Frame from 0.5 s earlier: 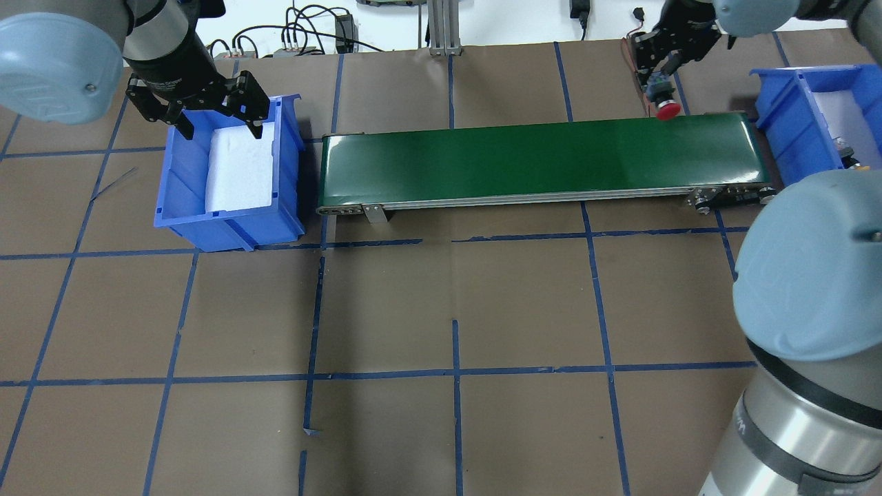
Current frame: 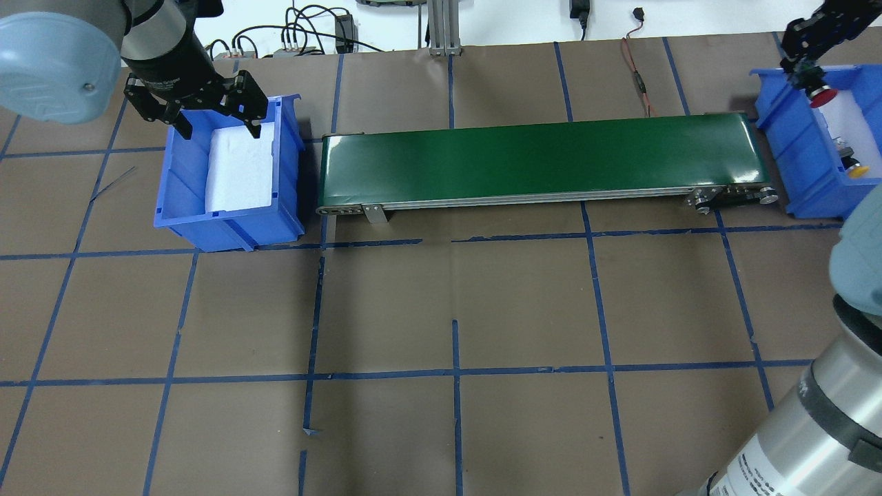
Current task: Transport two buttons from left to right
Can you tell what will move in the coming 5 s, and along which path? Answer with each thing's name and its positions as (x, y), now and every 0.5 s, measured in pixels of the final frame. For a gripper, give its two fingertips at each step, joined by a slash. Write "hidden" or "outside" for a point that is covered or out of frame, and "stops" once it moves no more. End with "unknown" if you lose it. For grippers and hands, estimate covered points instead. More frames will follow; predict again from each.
red push button: (816, 87) (848, 88) (877, 90) (862, 100) (850, 109) (841, 116) (839, 117) stops
robot's right gripper: (784, 68)/(805, 62) (865, 73)/outside (856, 77)/(875, 71) (839, 83)/(858, 77) (826, 94)/(843, 88) (818, 100)/(835, 95) (817, 101)/(835, 95) (816, 102)/(836, 96) (825, 90)/(845, 84) (859, 60)/(881, 53) (812, 14)/(836, 4)

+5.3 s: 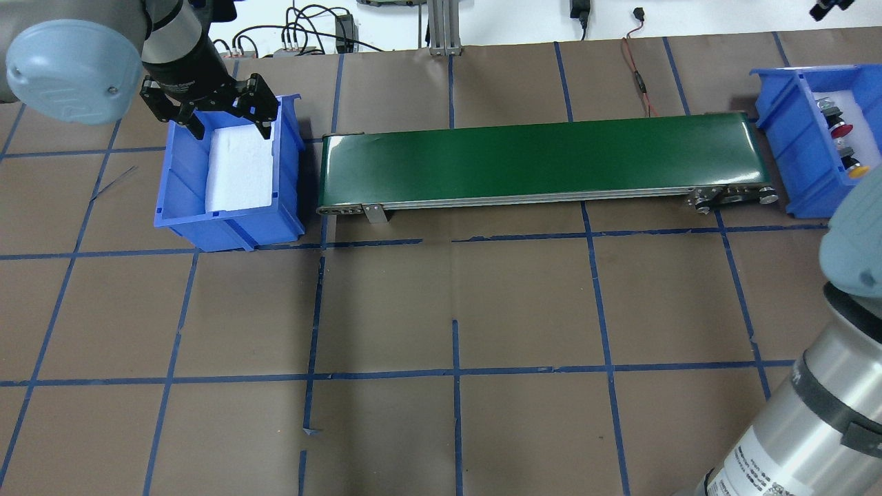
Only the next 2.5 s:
robot's right gripper: outside (626, 15)/(679, 6) (624, 73)/(692, 66) (636, 129)/(710, 122) (638, 143)/(711, 135) (637, 140)/(710, 132)

